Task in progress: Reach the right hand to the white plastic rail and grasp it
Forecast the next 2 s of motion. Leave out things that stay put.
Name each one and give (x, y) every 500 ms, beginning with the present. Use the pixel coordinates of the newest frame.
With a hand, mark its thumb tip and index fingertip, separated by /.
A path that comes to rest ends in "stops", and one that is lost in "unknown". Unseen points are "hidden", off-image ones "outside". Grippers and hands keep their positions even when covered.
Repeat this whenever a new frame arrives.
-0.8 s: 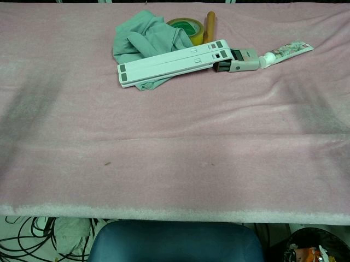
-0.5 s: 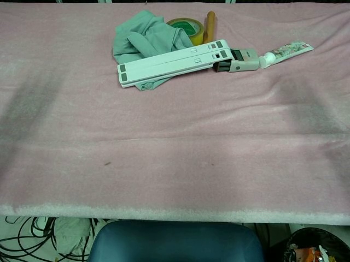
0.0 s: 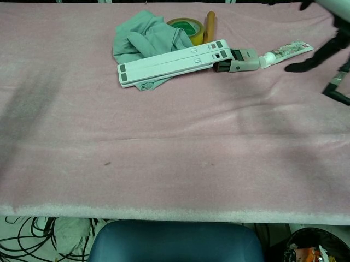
right robot hand: (285, 69)/(270, 4) (207, 78)/(178, 34) (192, 79)/(166, 44) (187, 77)/(169, 48) (183, 75)/(171, 52)

